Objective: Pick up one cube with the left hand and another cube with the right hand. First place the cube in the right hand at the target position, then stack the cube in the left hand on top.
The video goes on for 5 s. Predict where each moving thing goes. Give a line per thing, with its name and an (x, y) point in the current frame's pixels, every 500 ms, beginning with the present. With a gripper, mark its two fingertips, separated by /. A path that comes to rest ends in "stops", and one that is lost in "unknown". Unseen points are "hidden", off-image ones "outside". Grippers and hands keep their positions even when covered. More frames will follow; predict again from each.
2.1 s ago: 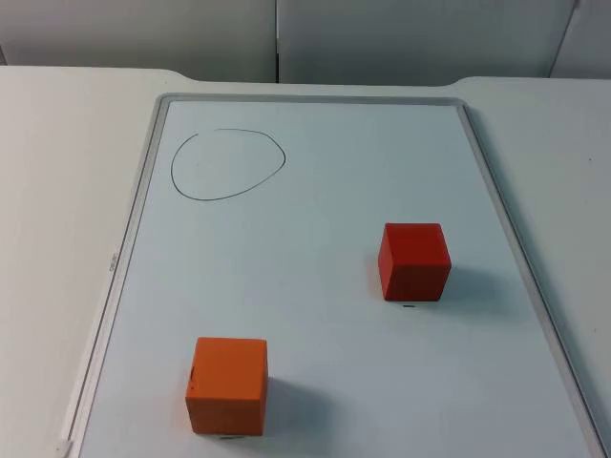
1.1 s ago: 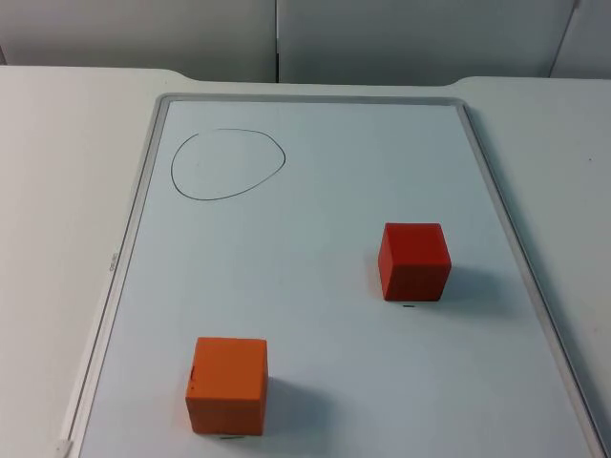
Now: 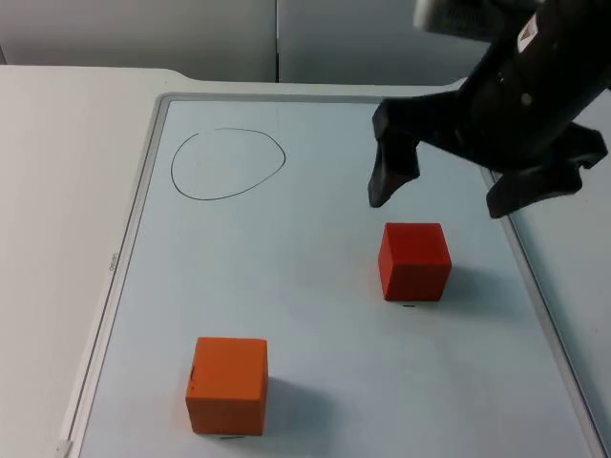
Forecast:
robot's left gripper: outside outside outside outside outside outside outside outside/(17, 71) (155, 258)/(254, 260) (174, 367)/(275, 376) (205, 363)/(304, 378)
robot's right gripper: (392, 195)/(483, 204) (379, 248)/(466, 260) (396, 252)/(444, 259) (431, 132)/(482, 128) outside outside outside outside outside outside outside

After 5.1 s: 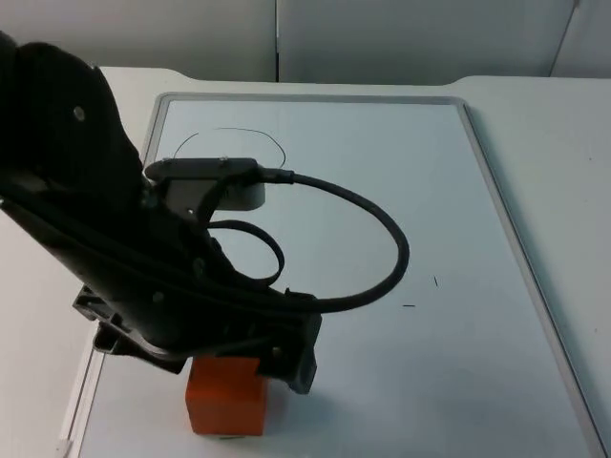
red cube: hidden hidden hidden hidden hidden hidden (274, 66) (254, 96) (236, 131) (238, 152) (237, 154)
orange cube: (227, 385) (228, 388) (234, 358) (205, 268) (155, 203) (109, 171) (63, 140) (54, 135) stops
robot's left gripper: (205, 367)/(304, 383) (200, 387)/(296, 404) (220, 384)/(277, 393) (218, 258)/(280, 272) (123, 135)/(192, 151) (47, 118)/(120, 138) (47, 117)/(119, 137) (49, 122)/(122, 140) stops
robot's right gripper: outside outside outside outside outside outside (292, 29)/(330, 16) (240, 118)/(273, 103) (233, 115)/(265, 100) (236, 143)/(267, 128) (234, 143)/(265, 128)

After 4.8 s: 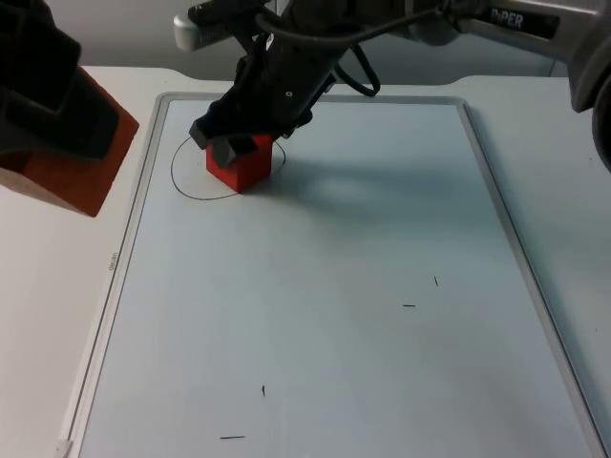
orange cube: (55, 136) (55, 136) (55, 136) (54, 135) (69, 133) (109, 128) (150, 86) (190, 39) (219, 67) (230, 87) (229, 102)
robot's left gripper: (50, 122)/(122, 140) (50, 122)/(122, 140) (50, 122)/(122, 140) (49, 123)/(122, 141) (44, 118)/(116, 139) (71, 84)/(140, 109) (181, 59)/(241, 86) (194, 22)/(236, 44) (247, 60)/(280, 79) (249, 87)/(280, 103) (248, 107)/(278, 122)
robot's right gripper: (235, 144)/(266, 129) (231, 137)/(262, 122) (223, 136)/(267, 116) (201, 25)/(265, 5) outside outside outside stops

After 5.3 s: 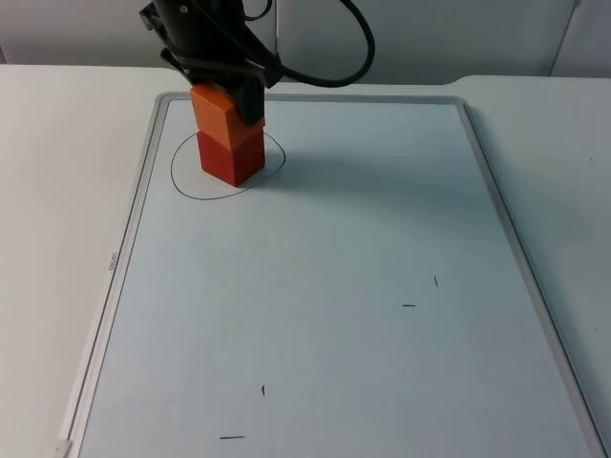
robot's left gripper: (249, 105)/(279, 121) (247, 103)/(281, 121) (246, 64)/(291, 86) outside outside outside outside outside outside outside outside

